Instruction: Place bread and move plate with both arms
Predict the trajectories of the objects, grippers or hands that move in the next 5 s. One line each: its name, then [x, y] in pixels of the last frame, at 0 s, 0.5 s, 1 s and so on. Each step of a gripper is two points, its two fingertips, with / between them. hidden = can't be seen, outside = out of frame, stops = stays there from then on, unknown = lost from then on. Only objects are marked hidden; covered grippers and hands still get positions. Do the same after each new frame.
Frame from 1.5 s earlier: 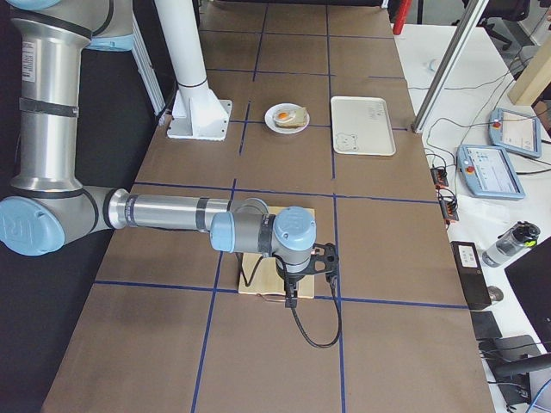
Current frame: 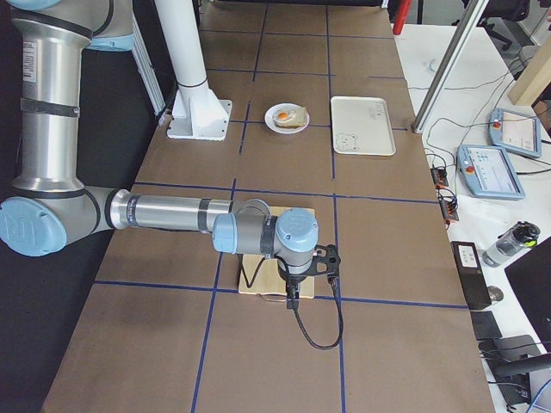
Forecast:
robot's right gripper: [292, 270]/[292, 301] [293, 269]/[293, 301] [295, 267]/[295, 299] [304, 259]/[305, 290] [298, 257]/[297, 288] [293, 243]/[290, 269] [288, 236]/[285, 260] [285, 235]/[282, 256] [284, 239]/[281, 257] [283, 243]/[281, 255] [282, 243]/[280, 256]

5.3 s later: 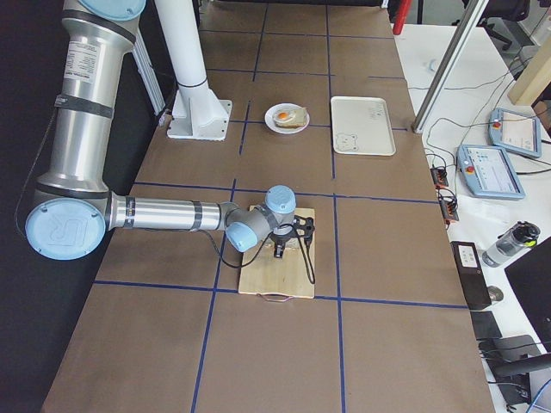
plain bread slice: [282, 242] [282, 243] [286, 233] [299, 200] [311, 167] [317, 141] [307, 130] [297, 119] [292, 113] stops
robot's right gripper: [281, 245]/[280, 256] [280, 248]/[279, 255] [281, 248]/[281, 250] [290, 228]/[290, 229] [314, 183]/[314, 185] [316, 126]/[316, 128] [300, 113]/[300, 114] [295, 115]/[295, 116] [288, 118]/[288, 118] [289, 116]/[289, 122] [307, 109]/[306, 126]

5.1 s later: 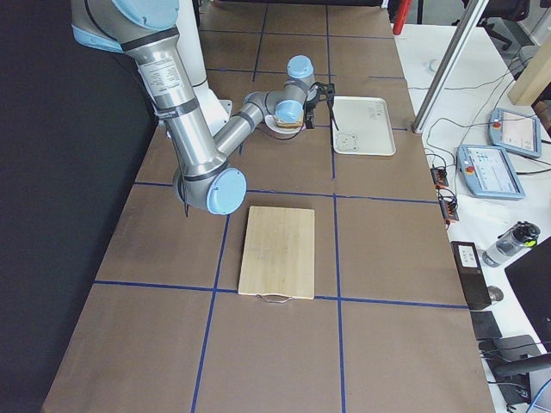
robot's left gripper: outside [316, 3]/[316, 6] [311, 24]/[315, 24] [304, 42]/[310, 38] [286, 76]/[293, 72] [285, 94]/[289, 92] [283, 102]/[286, 101] [280, 106]/[283, 105] [281, 109]/[283, 108] [281, 110]/[283, 109] [281, 105]/[282, 105]
robot's right gripper: [312, 109]/[311, 128] [330, 128]/[335, 145] [339, 160]/[350, 178] [332, 197]/[344, 220] [318, 223]/[328, 248] [318, 227]/[327, 253] stops

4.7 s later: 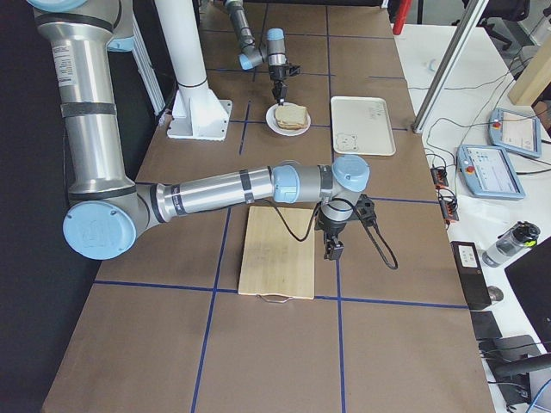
plain bread slice: [291, 114] [295, 111] [299, 107] [315, 106] [344, 109] [365, 111] stops
round white plate: [288, 119] [292, 115] [296, 111] [313, 111] [342, 113] [363, 115] stops
toast with fried egg: [292, 119] [296, 115] [299, 111] [316, 110] [345, 113] [365, 114] stops
robot's left gripper: [282, 108]/[282, 108] [281, 103]/[282, 103] [286, 97]/[286, 97] [303, 99]/[304, 99] [335, 106]/[335, 105] [348, 108]/[348, 108] [348, 102]/[354, 98] [340, 70]/[351, 67] [332, 27]/[339, 31] [320, 1]/[320, 10] outside/[309, 0]
robot's right gripper: [318, 231]/[327, 257] [318, 231]/[327, 257] [318, 230]/[327, 257] [318, 231]/[327, 258] [317, 231]/[326, 258] [317, 232]/[326, 258] [317, 232]/[325, 258] [317, 232]/[325, 259] [316, 234]/[324, 261] [314, 240]/[321, 268] [313, 247]/[319, 276]

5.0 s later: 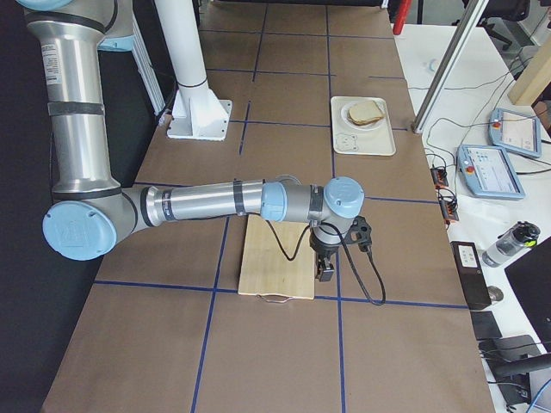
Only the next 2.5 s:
robot's right gripper: [313, 247]/[319, 276] [310, 254]/[313, 285] [300, 268]/[301, 300] stops

